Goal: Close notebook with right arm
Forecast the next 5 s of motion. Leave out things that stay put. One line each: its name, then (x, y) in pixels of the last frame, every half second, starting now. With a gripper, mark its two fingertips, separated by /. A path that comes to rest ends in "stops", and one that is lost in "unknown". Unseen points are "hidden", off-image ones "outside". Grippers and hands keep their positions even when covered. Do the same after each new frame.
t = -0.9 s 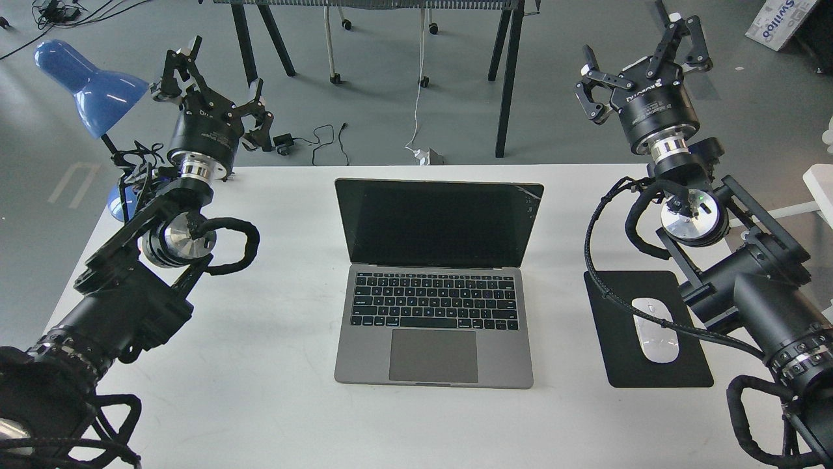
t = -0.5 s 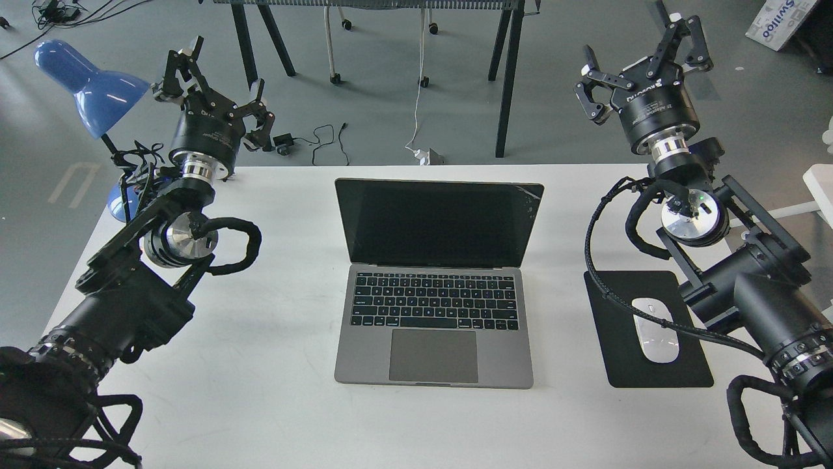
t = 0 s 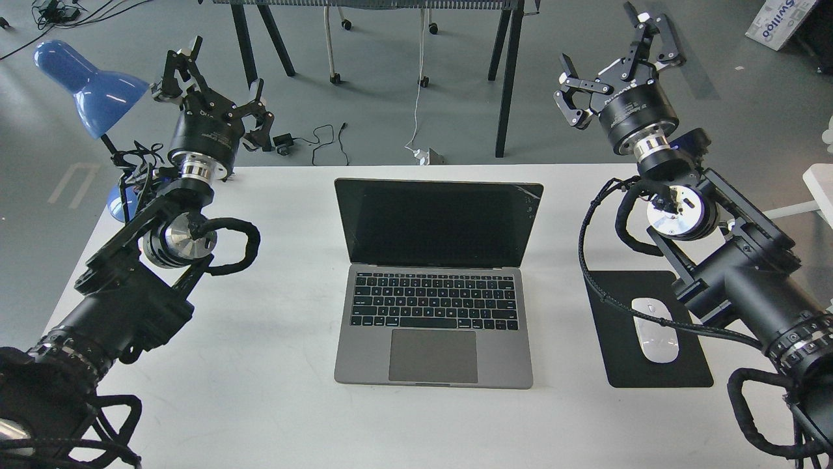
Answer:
grey laptop: (436, 283) (436, 283) (436, 283) (436, 283) (436, 284) (436, 289) (436, 292) (436, 295) (436, 302) (436, 313) (435, 323)
robot's right gripper: (622, 5)/(562, 53) (510, 27)/(492, 87) (514, 59)/(499, 115) (510, 64)/(495, 120) (506, 83)/(498, 137) (494, 97)/(489, 150) (475, 111)/(477, 163) (457, 115)/(462, 166) (438, 140)/(451, 186) (416, 189)/(437, 228) (395, 258)/(425, 286)

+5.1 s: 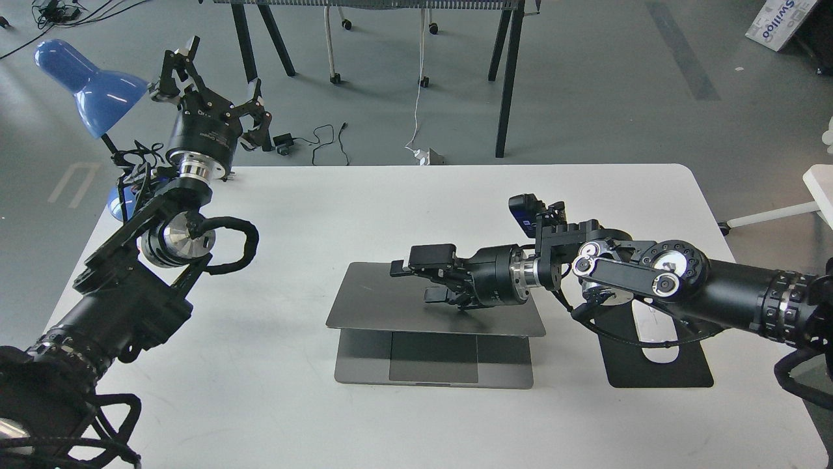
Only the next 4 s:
robot's right gripper: (393, 268)/(424, 294) (388, 315)/(424, 332) (400, 327)/(439, 334) (402, 332)/(442, 334) (389, 298)/(428, 304) (444, 50)/(449, 103) outside/(523, 42) outside/(543, 42) (625, 2)/(563, 45)

